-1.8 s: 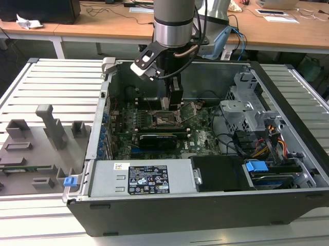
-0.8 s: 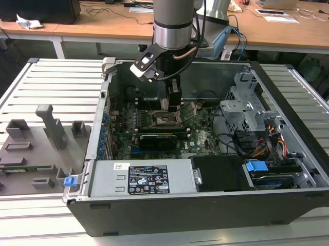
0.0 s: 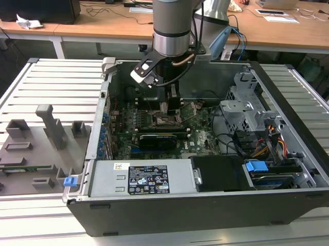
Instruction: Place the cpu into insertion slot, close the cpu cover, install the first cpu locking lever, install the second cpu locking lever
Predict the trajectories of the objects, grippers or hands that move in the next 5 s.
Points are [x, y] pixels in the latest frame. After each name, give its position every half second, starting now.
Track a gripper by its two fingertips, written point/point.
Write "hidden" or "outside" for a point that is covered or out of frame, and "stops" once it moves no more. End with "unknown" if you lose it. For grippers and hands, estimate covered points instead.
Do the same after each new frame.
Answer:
silver CPU chip: [169, 108] [168, 110] [168, 111] [168, 112] [167, 113] [167, 114] stops
gripper: [171, 115]/[169, 105] [171, 117]/[169, 107] [170, 119]/[169, 108] [170, 120]/[168, 109] [170, 121]/[168, 110] [169, 121]/[167, 111] [168, 122]/[167, 111] [167, 123]/[166, 112] stops

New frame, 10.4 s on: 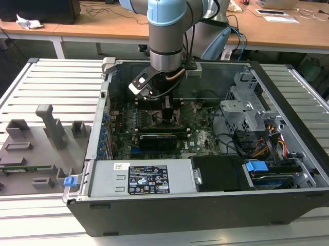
gripper: [166, 124]/[165, 114] [166, 125]/[165, 114] [166, 125]/[165, 115] [166, 125]/[165, 115] [166, 125]/[165, 115] [167, 126]/[165, 114] [167, 126]/[165, 114] [167, 123]/[165, 111] [168, 122]/[166, 113] [167, 117]/[167, 116] [167, 116]/[167, 116]

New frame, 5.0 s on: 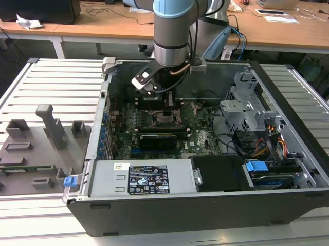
gripper: [167, 116]/[167, 116] [167, 116]/[167, 116] [167, 115]/[167, 115] [168, 114]/[167, 114] [168, 113]/[168, 113] [168, 113]/[168, 113] [169, 113]/[169, 112] [169, 109]/[169, 109] [173, 109]/[173, 109] [173, 107]/[173, 107] [177, 107]/[177, 107]

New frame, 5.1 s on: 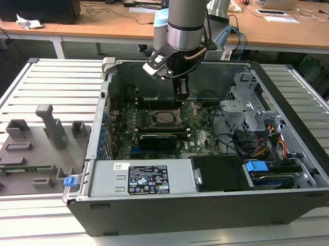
gripper: [178, 107]/[178, 106] [180, 104]/[180, 104] [184, 104]/[184, 104] [187, 104]/[187, 104] [189, 105]/[189, 105] [191, 105]/[190, 105] [192, 106]/[192, 106] [194, 106]/[194, 106] [194, 106]/[194, 106] [196, 106]/[196, 106] [197, 106]/[197, 106]

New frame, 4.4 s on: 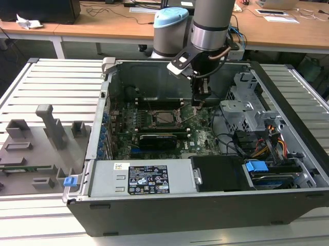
gripper: [195, 106]/[195, 106] [197, 106]/[197, 106] [198, 107]/[198, 106] [200, 107]/[200, 107] [202, 107]/[202, 107] [202, 108]/[202, 108] [202, 110]/[202, 110] [200, 110]/[200, 110] [199, 110]/[199, 110] stops

